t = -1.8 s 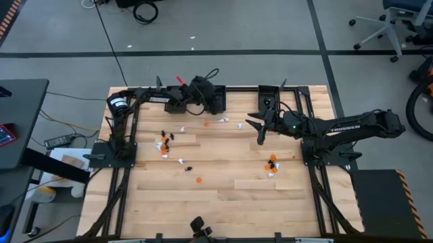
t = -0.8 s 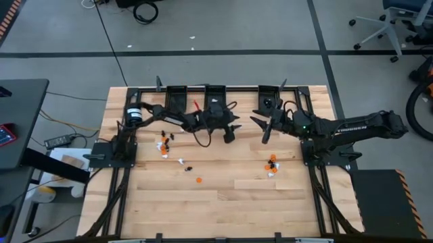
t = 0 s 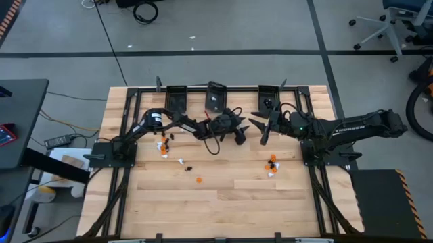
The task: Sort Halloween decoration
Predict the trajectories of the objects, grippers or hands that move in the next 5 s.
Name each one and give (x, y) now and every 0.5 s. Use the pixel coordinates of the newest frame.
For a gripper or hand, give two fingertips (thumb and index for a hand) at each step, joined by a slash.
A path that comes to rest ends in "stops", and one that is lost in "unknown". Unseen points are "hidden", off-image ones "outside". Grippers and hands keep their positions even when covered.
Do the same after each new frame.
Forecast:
small white ghost: (239, 126) (241, 126) hidden hidden hidden hidden hidden hidden hidden hidden (216, 108)
robot's left gripper: (245, 117)/(248, 124) (245, 120)/(248, 127) (244, 120)/(248, 127) (244, 124)/(247, 130) (244, 131)/(245, 133) (240, 132)/(240, 134) (234, 125)/(235, 127) (223, 102)/(223, 103) (215, 93)/(217, 95) (227, 108)/(228, 113) (223, 131)/(222, 137)

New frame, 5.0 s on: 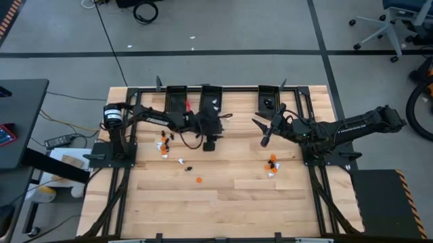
small orange pumpkin: hidden (206, 124) (206, 124) (206, 124) (206, 124) (206, 124) (205, 124) (202, 122) (196, 114) hidden hidden
robot's left gripper: (223, 131)/(222, 137) (210, 125)/(211, 130) (201, 122)/(204, 127) (204, 121)/(207, 127) (206, 120)/(210, 126) (207, 122)/(210, 126) (208, 123)/(210, 126) (210, 123)/(211, 126) (197, 112)/(199, 114) (176, 100)/(179, 101) (173, 100)/(178, 103)

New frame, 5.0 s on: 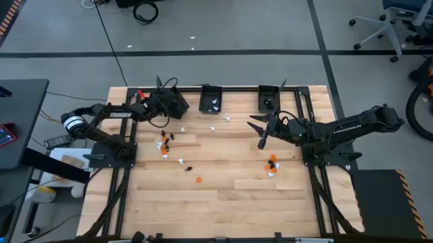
black plastic tray: (174, 103) (175, 104) (177, 107) (178, 111) (179, 111) (179, 110) (180, 107) stops
hand on the left: outside outside outside outside outside outside outside outside outside (157, 237)/(147, 225) (161, 229)/(150, 216)
robot's left gripper: (173, 100)/(178, 103) (175, 104)/(180, 109) (180, 113)/(182, 119) (184, 114)/(183, 121) (179, 101)/(181, 107) (180, 105)/(182, 111) (182, 101)/(184, 107) (183, 102)/(184, 108) (187, 101)/(187, 108) (179, 87)/(182, 93) (179, 89)/(181, 95)

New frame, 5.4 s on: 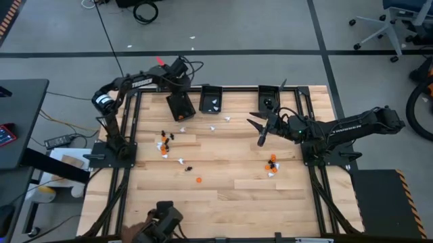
small orange pumpkin: (181, 117) (180, 116) (179, 114) (178, 112) stops
hand on the left: (163, 226)/(152, 212) (165, 223)/(157, 209) (168, 220)/(163, 206) (168, 218)/(164, 203) (166, 225)/(159, 211) (164, 238)/(156, 225) outside outside outside outside outside
robot's left gripper: (179, 90)/(179, 96) (179, 93)/(177, 99) (183, 90)/(180, 95) (184, 87)/(181, 93) (180, 84)/(179, 90) (193, 102)/(193, 109) (195, 139)/(195, 146) (198, 142)/(198, 150) (191, 134)/(191, 141) stops
robot's right gripper: (247, 119)/(250, 113) (247, 119)/(249, 114) (247, 119)/(249, 114) (247, 119)/(249, 114) (247, 119)/(249, 114) (246, 122)/(249, 116) (233, 132)/(235, 126) (217, 133)/(218, 127) (208, 130)/(209, 125) stops

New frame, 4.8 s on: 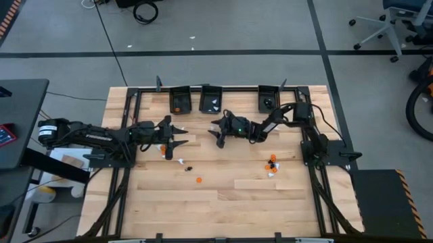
small white ghost: (212, 128) (212, 128) hidden hidden hidden (207, 107) stops
robot's right gripper: (208, 130)/(211, 122) (208, 129)/(210, 123) (208, 129)/(209, 128) (204, 119)/(204, 117) (202, 100)/(204, 97) (206, 103)/(209, 99) (223, 116)/(226, 111) (225, 120)/(231, 113) (228, 121)/(232, 117) (228, 121)/(229, 120) (220, 116)/(221, 114)

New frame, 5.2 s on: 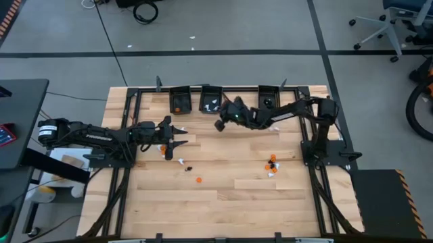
robot's right gripper: (216, 109)/(217, 108) (208, 102)/(209, 100) (203, 106)/(205, 102) (223, 128)/(225, 124) (243, 152)/(244, 146) (269, 161)/(271, 153) (274, 165)/(276, 155) (273, 165)/(275, 157) (273, 162)/(274, 158) (272, 161)/(273, 156) (259, 157)/(260, 153)

